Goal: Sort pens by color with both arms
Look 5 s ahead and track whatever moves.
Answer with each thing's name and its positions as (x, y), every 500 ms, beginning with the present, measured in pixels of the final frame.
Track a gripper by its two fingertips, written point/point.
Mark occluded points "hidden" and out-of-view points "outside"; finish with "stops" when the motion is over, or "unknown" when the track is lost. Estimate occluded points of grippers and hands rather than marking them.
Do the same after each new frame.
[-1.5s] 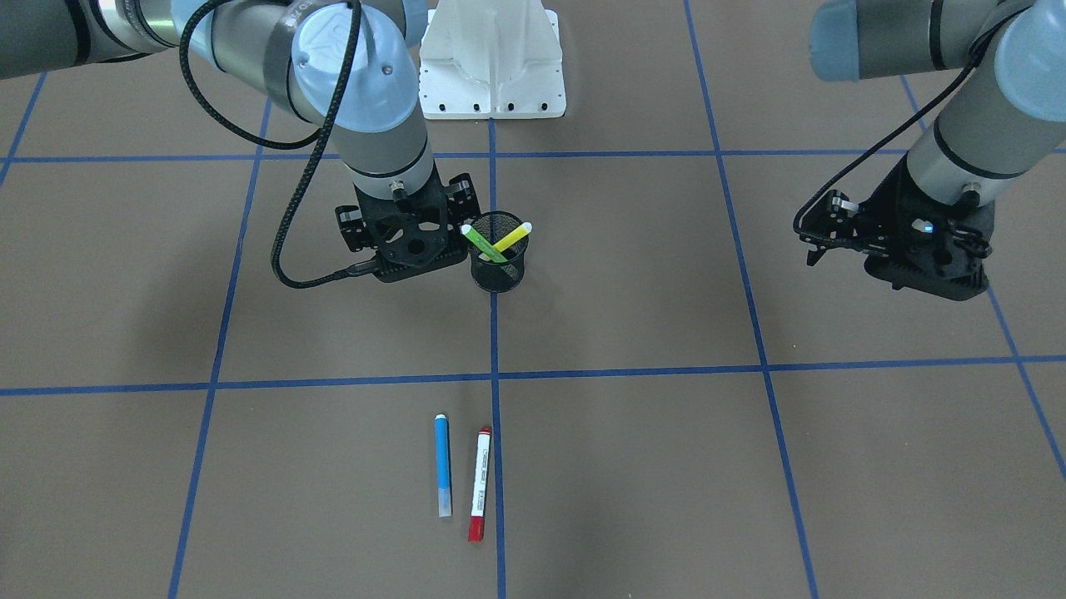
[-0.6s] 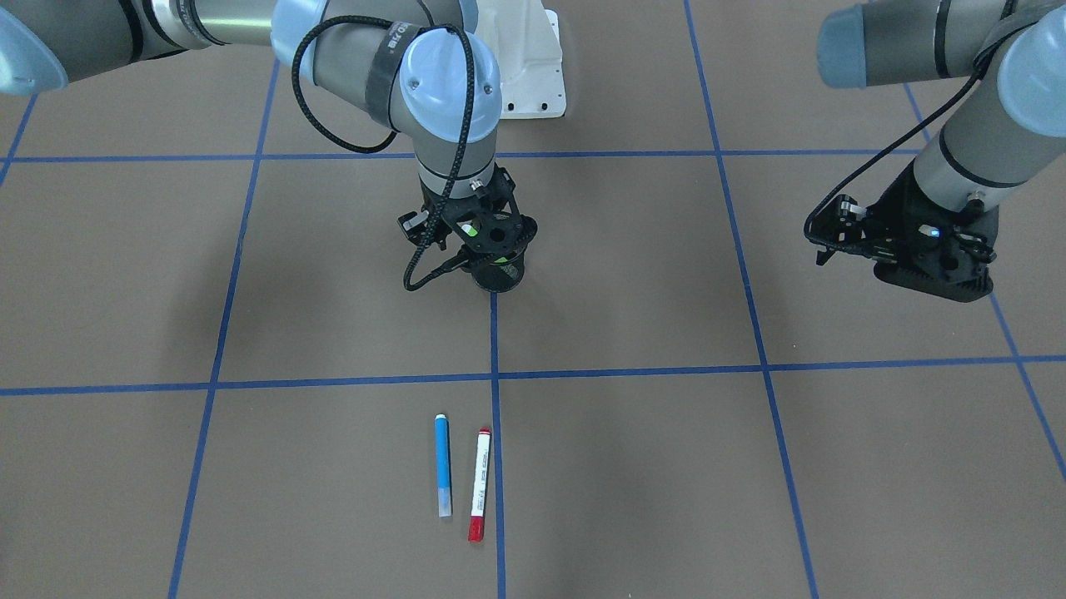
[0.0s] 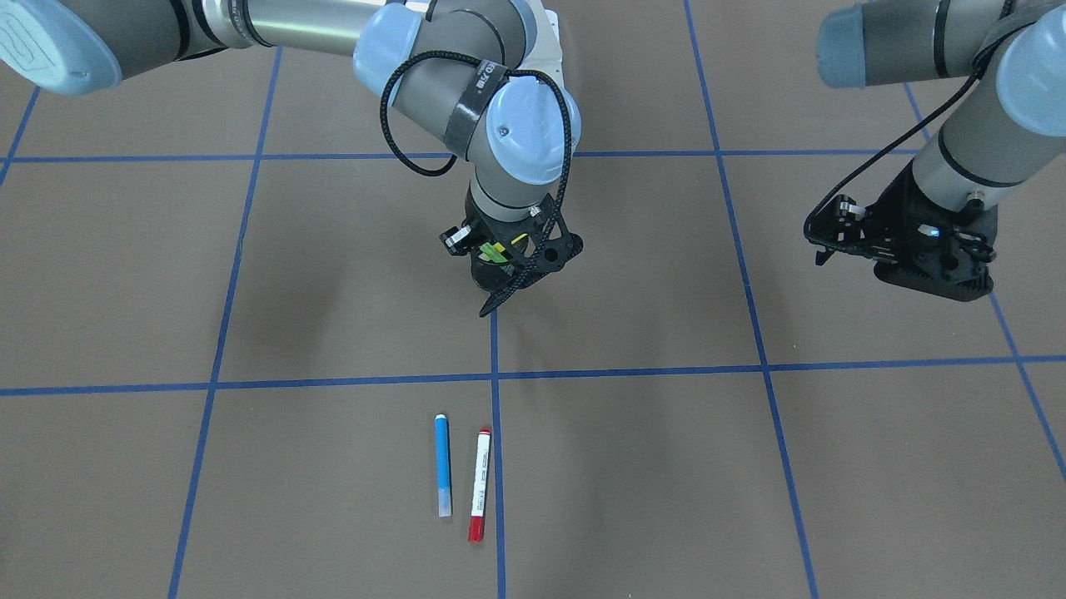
green marker: (490, 251) (490, 251) (490, 251) (491, 251) (493, 251) (495, 251) (492, 224) (480, 234) (468, 247) (477, 311) (494, 394)
robot's left gripper: (897, 279)/(821, 260) (897, 279)/(821, 260) (896, 278)/(819, 259) (895, 277)/(819, 258) (895, 276)/(818, 257) (894, 276)/(818, 257) (891, 270)/(814, 251) (884, 265)/(808, 245) stops
robot's right gripper: (492, 235)/(472, 248) (486, 233)/(465, 246) (478, 231)/(457, 245) (480, 228)/(461, 240) (477, 229)/(464, 237) (477, 220)/(467, 227) (472, 188)/(463, 194) (451, 169)/(440, 176) (440, 185)/(426, 190) (471, 250)/(456, 252) (493, 344)/(478, 343)

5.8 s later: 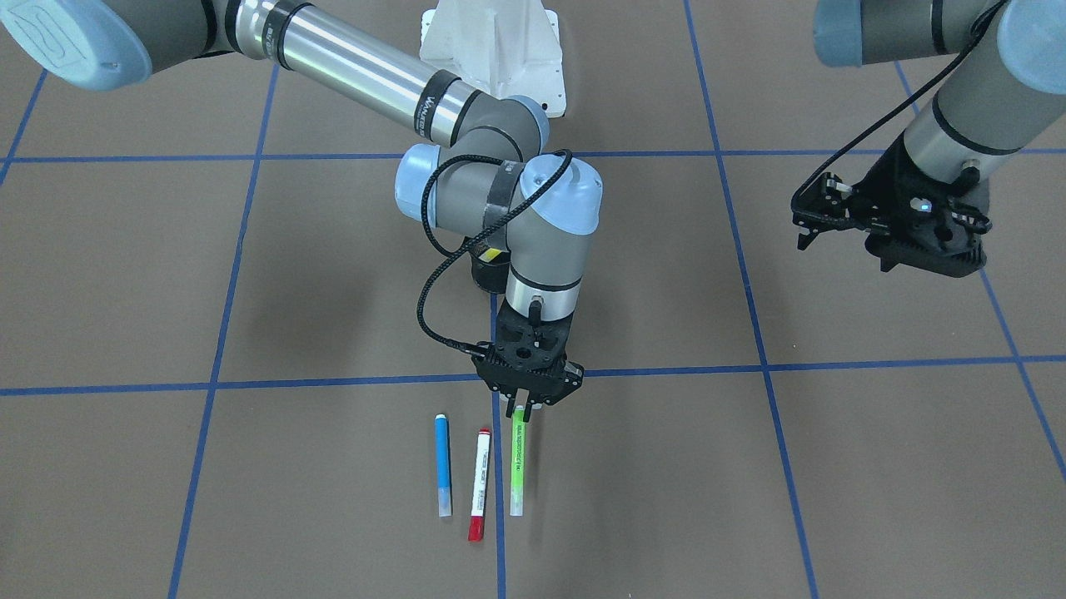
robot's left gripper: (879, 266)/(803, 245) (878, 264)/(803, 243) (875, 263)/(800, 241) (874, 259)/(799, 237) (867, 253)/(791, 236) (798, 251)/(726, 232) (718, 238)/(650, 212) (660, 222)/(596, 194) (622, 237)/(562, 206) (588, 245)/(538, 210) (551, 251)/(507, 217)
robot's right gripper: (523, 419)/(511, 416) (533, 433)/(520, 430) (533, 441)/(517, 436) (553, 441)/(501, 427) (554, 451)/(484, 442) (465, 467)/(388, 469) (353, 453)/(271, 459) (248, 442)/(161, 455) (157, 431)/(68, 446) (104, 427)/(14, 444) (98, 427)/(8, 444)

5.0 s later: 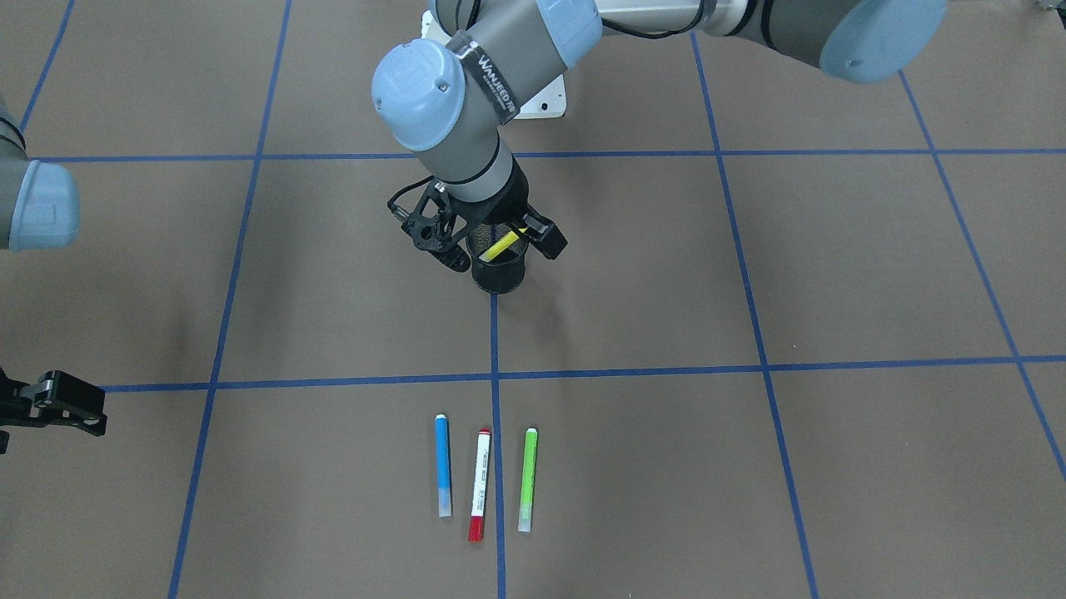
robot's left gripper: (551, 251)/(507, 217) (543, 243)/(501, 210) (536, 232)/(499, 203) (539, 231)/(507, 207) (543, 232)/(513, 209) (543, 231)/(517, 212) (541, 230)/(518, 212) (538, 229)/(516, 211) (534, 225)/(521, 215) (527, 218)/(519, 212) (532, 195)/(524, 189)

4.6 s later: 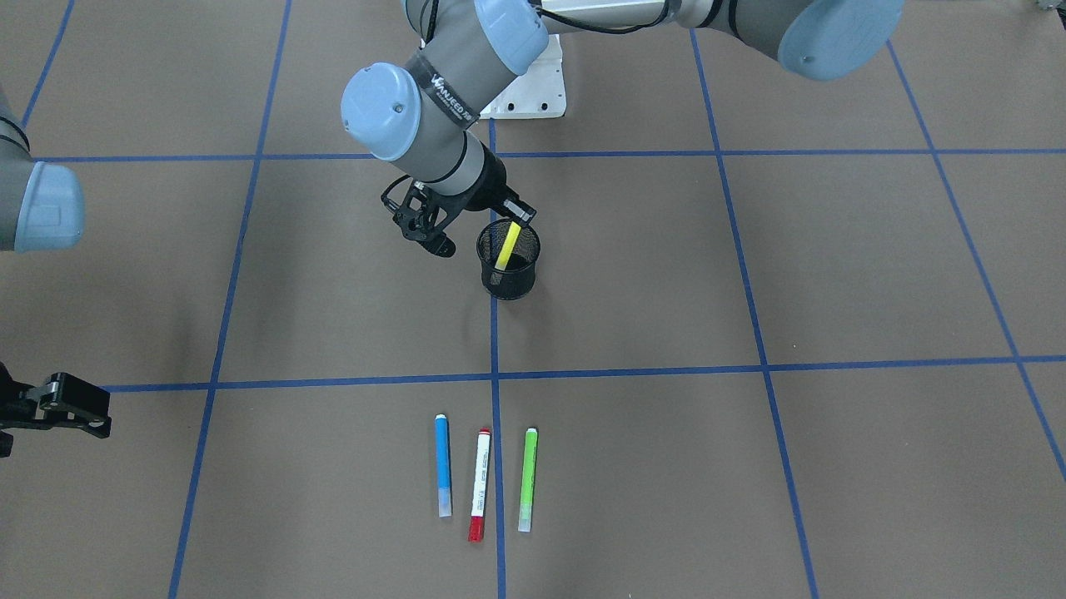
yellow marker: (506, 250) (521, 235) (535, 221) (555, 262) (560, 307) (554, 380) (561, 430) (569, 481) (574, 518) (571, 513) (569, 509)
robot's left gripper: (527, 216)/(519, 210) (534, 191)/(525, 185) (557, 173)/(544, 167) (573, 205)/(558, 201) (567, 260)/(552, 258) (566, 343)/(551, 342) (574, 427)/(560, 427) (581, 467)/(567, 466) stops

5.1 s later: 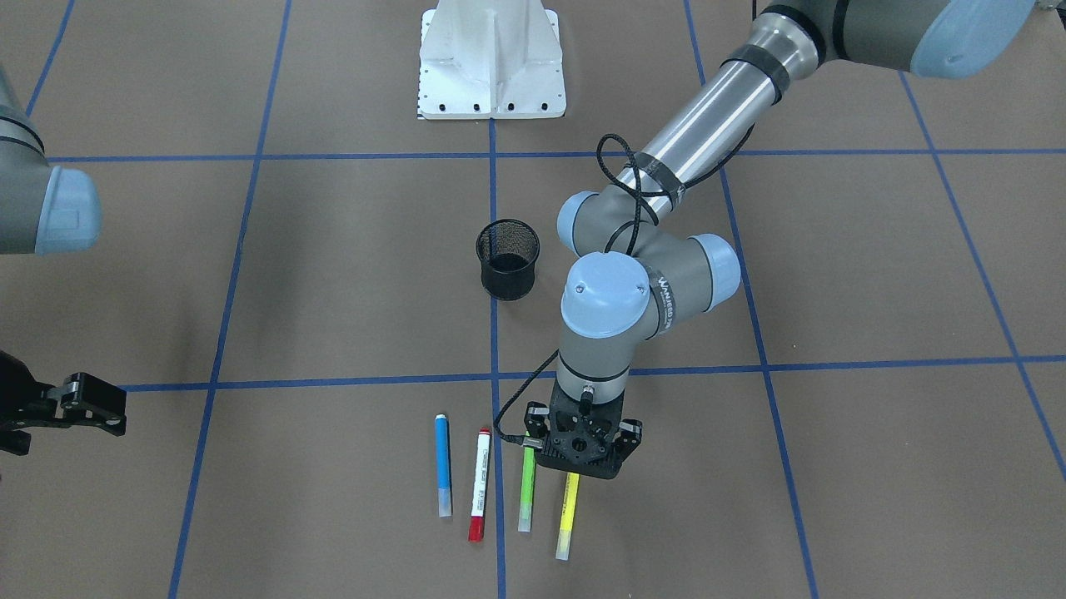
robot's left gripper: (591, 466)/(558, 459) (606, 466)/(544, 453) (643, 465)/(575, 452) (757, 452)/(685, 438) (961, 440)/(880, 425) outside/(1048, 404) outside outside outside outside outside
robot's right gripper: (119, 428)/(30, 446) (120, 428)/(31, 446) (98, 431)/(6, 451) outside outside outside outside outside outside outside outside

